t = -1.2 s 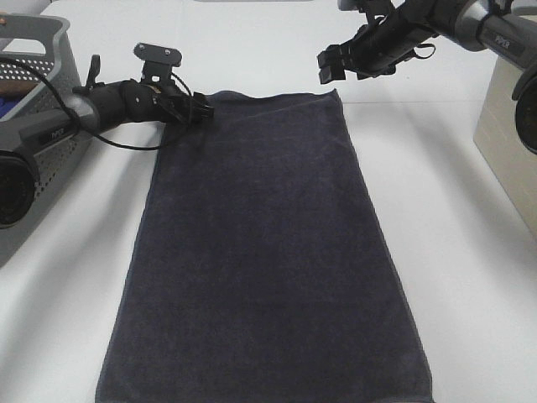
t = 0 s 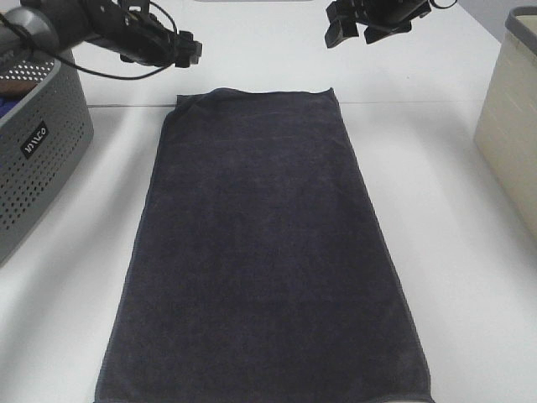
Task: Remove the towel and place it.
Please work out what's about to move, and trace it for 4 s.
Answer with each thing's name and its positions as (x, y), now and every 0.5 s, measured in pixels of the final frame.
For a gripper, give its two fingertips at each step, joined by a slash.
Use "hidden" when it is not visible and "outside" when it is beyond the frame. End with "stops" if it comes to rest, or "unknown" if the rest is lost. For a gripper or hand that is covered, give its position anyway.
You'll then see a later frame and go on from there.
left gripper: (196, 63)/(201, 49) (178, 24)/(182, 13) outside outside outside outside outside outside outside
right gripper: (328, 47)/(328, 18) (354, 16)/(350, 4) outside outside outside outside outside outside outside

